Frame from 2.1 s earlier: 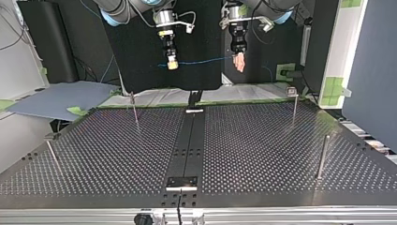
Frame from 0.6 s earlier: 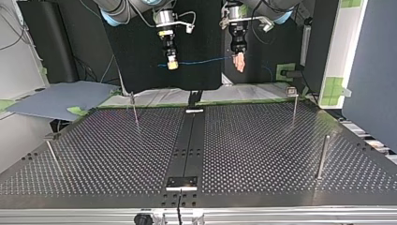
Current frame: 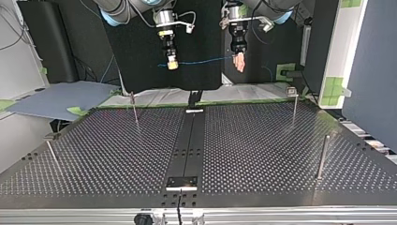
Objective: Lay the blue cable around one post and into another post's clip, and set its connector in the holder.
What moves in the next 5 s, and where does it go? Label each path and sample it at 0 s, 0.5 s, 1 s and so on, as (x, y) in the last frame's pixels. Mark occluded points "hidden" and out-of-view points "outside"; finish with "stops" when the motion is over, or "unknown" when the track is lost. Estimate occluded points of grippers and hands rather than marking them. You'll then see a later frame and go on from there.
blue cable: (220, 59) (220, 59) (220, 59) (220, 59) (220, 58) (223, 54) (226, 54) (226, 58) (225, 66) (225, 78) (236, 89)
robot's left gripper: (239, 61) (239, 61) (239, 61) (239, 61) (239, 61) (242, 48) (243, 46) (237, 57) (242, 67) (252, 81) (272, 98)
robot's right gripper: (173, 65) (173, 65) (173, 65) (173, 65) (173, 65) (183, 63) (187, 64) (190, 68) (183, 73) (176, 83) (174, 93)

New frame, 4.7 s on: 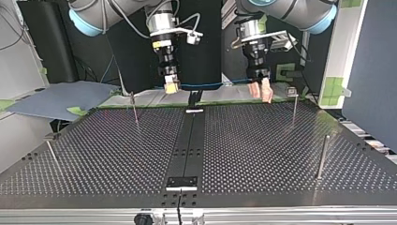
blue cable: (227, 83) (241, 94) (255, 104) (270, 112) (286, 120) (295, 127) (300, 135) (304, 144) (303, 144) (297, 144) (293, 143)
robot's left gripper: (259, 89) (282, 103) (301, 112) (324, 130) (364, 142) (360, 149) (372, 158) (374, 168) (366, 163) (347, 156) (343, 155)
robot's right gripper: (173, 87) (178, 97) (187, 109) (204, 109) (211, 114) (216, 119) (222, 125) (228, 135) (228, 133) (221, 132) (217, 131)

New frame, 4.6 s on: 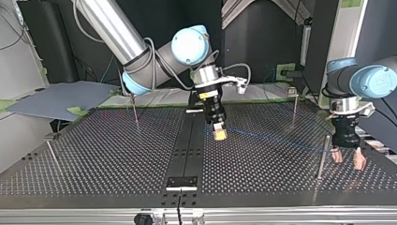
blue cable: (295, 144) (293, 143) (290, 142) (288, 140) (282, 140) (275, 136) (267, 124) (261, 109) (256, 98) (257, 103) (259, 109)
robot's left gripper: (346, 156) (343, 155) (341, 154) (341, 154) (340, 154) (340, 154) (342, 154) (342, 154) (340, 152) (337, 152) (335, 152)
robot's right gripper: (219, 132) (217, 130) (209, 117) (195, 110) (175, 104) (158, 92) (154, 70) (143, 58) (131, 51) (118, 68) (98, 82)

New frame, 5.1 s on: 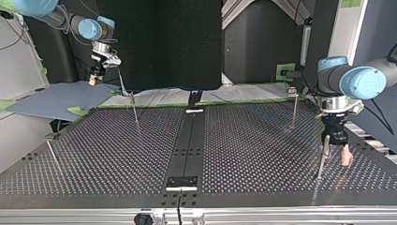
blue cable: (259, 111) (262, 109) (264, 107) (265, 111) (265, 112) (267, 112) (269, 112) stops
robot's left gripper: (335, 152) (335, 152) (333, 152) (331, 151) (327, 146) (327, 133) (353, 137) (355, 125) (351, 121) (352, 129) (350, 130)
robot's right gripper: (96, 82) (98, 83) (111, 83) (111, 84) (111, 83) (112, 83) (113, 84) stops

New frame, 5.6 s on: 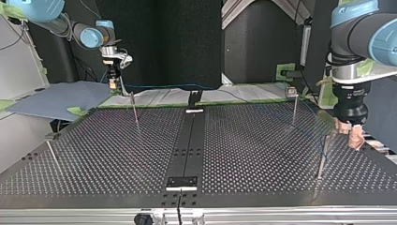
robot's left gripper: (349, 129) (349, 129) (349, 129) (341, 128) (299, 111) (270, 94) (253, 76) (237, 71) (212, 66) (192, 58) (167, 53)

